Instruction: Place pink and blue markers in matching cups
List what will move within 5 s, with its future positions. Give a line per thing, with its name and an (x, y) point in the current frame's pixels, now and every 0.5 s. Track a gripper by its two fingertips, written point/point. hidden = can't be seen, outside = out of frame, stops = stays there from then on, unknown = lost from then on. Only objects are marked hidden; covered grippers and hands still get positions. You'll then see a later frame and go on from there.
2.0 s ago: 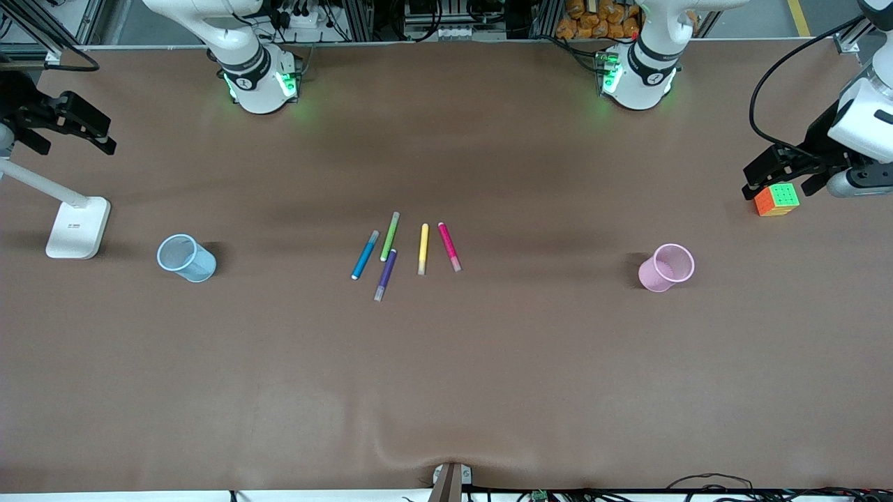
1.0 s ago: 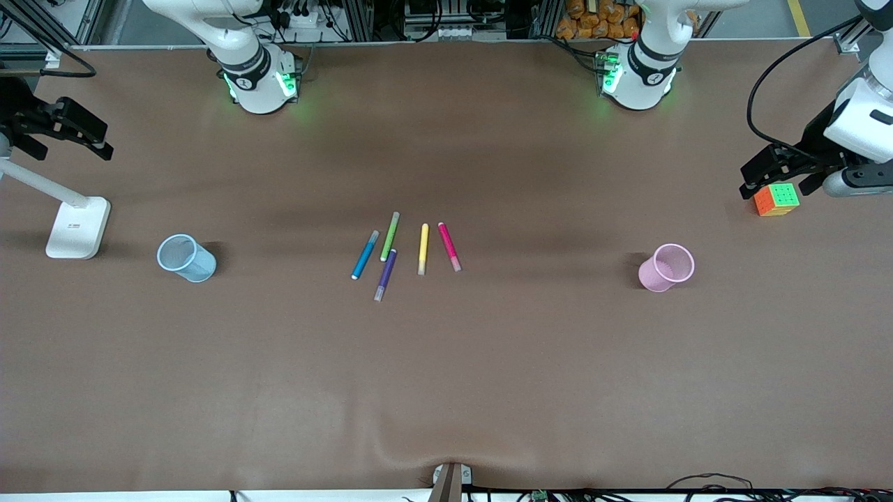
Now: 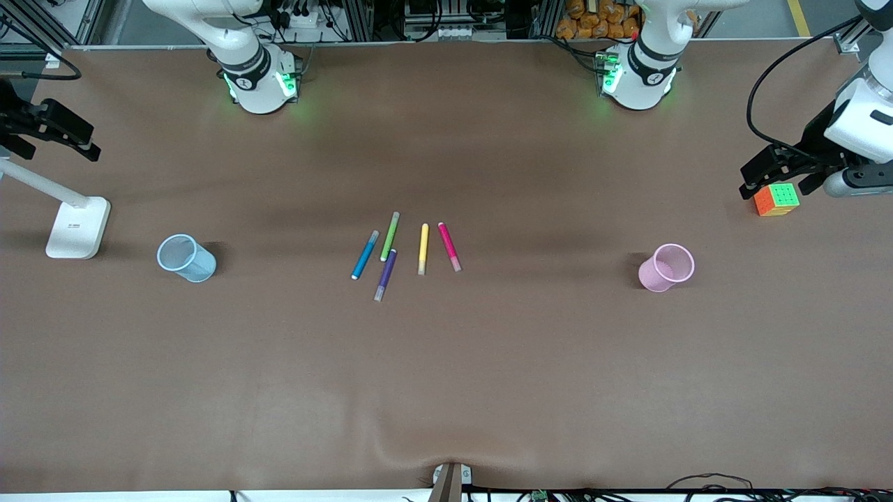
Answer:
robot's left gripper: (747, 198)/(802, 193) (748, 198)/(803, 193) (745, 198)/(799, 193) (741, 199)/(795, 194) (724, 201)/(777, 195) (673, 204)/(724, 197) (636, 206)/(685, 197) (583, 215)/(628, 202) (529, 231)/(570, 215) (489, 246)/(526, 229) (473, 254)/(507, 237)
robot's right gripper: (36, 155)/(97, 156) (36, 155)/(97, 156) (40, 159)/(100, 160) (43, 162)/(102, 163) (49, 167)/(107, 168) (49, 168)/(107, 170) (61, 183)/(115, 184) (58, 176)/(110, 180) (60, 181)/(111, 185) (81, 189)/(128, 195) (110, 194)/(157, 202)

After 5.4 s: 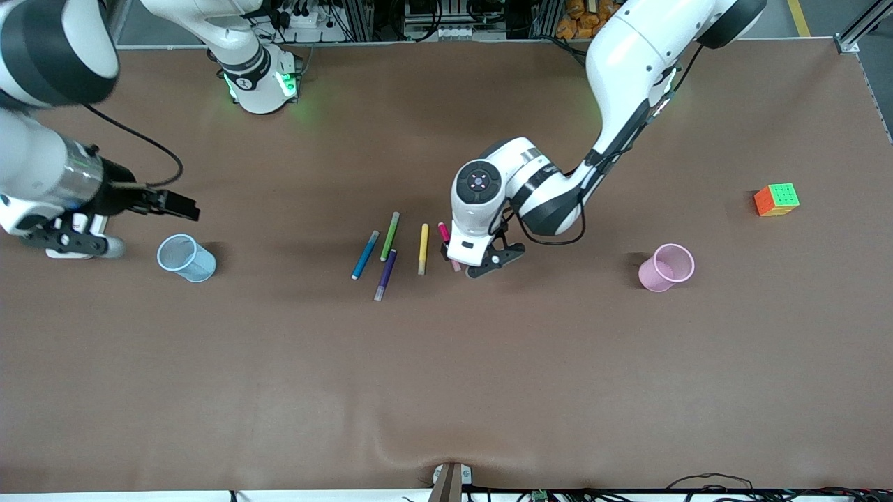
pink marker: (449, 247) (449, 247) hidden hidden hidden hidden (458, 262) (484, 261) (528, 257) hidden hidden
robot's left gripper: (458, 256)/(491, 239) (450, 261)/(482, 245) (445, 269)/(476, 253) (442, 268)/(471, 254) (451, 267)/(463, 261) (455, 268)/(461, 265) (469, 283)/(475, 280) (498, 284)/(504, 280) (551, 277)/(557, 272) (587, 275)/(592, 270) (627, 271)/(633, 265)
robot's right gripper: (150, 210)/(197, 215) (192, 227)/(236, 234) (205, 227)/(249, 236) (246, 233)/(288, 243) (277, 233)/(317, 246) (309, 243)/(346, 258) (322, 256)/(357, 270) (331, 260)/(364, 273) (343, 269)/(360, 276) (347, 272)/(360, 277) (351, 273)/(358, 275)

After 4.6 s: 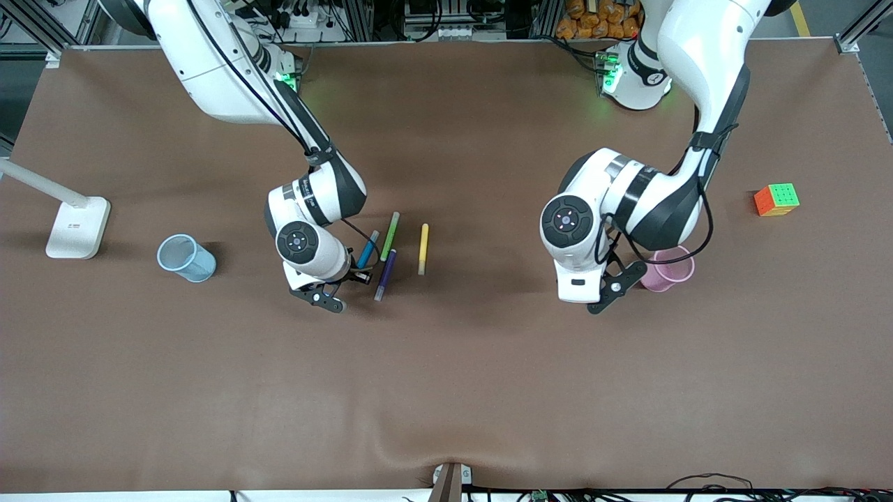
blue marker: (366, 255) (365, 255) (349, 257) (311, 261) (231, 271) (179, 273) (159, 261) (148, 262) (161, 261) (170, 265) (175, 266)
robot's left gripper: (590, 274)/(596, 269) (634, 271)/(640, 265) (686, 277)/(692, 270) (716, 282)/(721, 275) (717, 290)/(721, 283) (711, 289)/(715, 282) (706, 291)/(715, 274) (694, 291)/(713, 262) (676, 285)/(699, 253) (673, 270)/(702, 238) (692, 255)/(724, 223)
robot's right gripper: (347, 272)/(360, 277) (352, 273)/(358, 275) (349, 277)/(356, 280) (299, 288)/(307, 289) (225, 305)/(233, 304) (172, 308)/(180, 306) (146, 289)/(154, 286) (141, 285)/(149, 281) (154, 281)/(161, 277) (165, 284)/(171, 279) (168, 283)/(174, 279)

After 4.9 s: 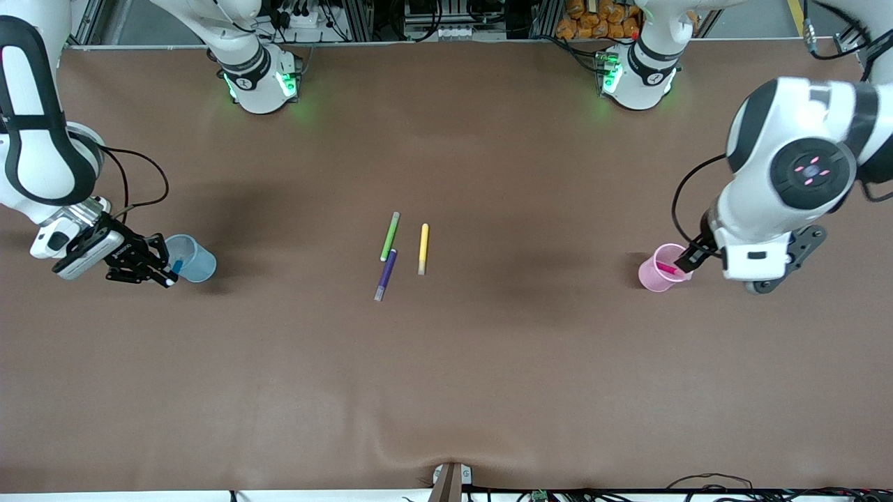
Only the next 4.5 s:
robot's left gripper: (688, 259)/(719, 227) (691, 243)/(728, 216) (727, 222)/(771, 203) (750, 200)/(798, 189) (763, 178)/(818, 173) stops
robot's right gripper: (170, 284)/(176, 280) (166, 279)/(172, 274) (165, 280)/(186, 262) (146, 291)/(174, 267) (141, 305)/(171, 283) (105, 310)/(145, 288) (73, 258)/(117, 247) (43, 170)/(100, 170) (20, 148)/(77, 150) (18, 154)/(77, 155)

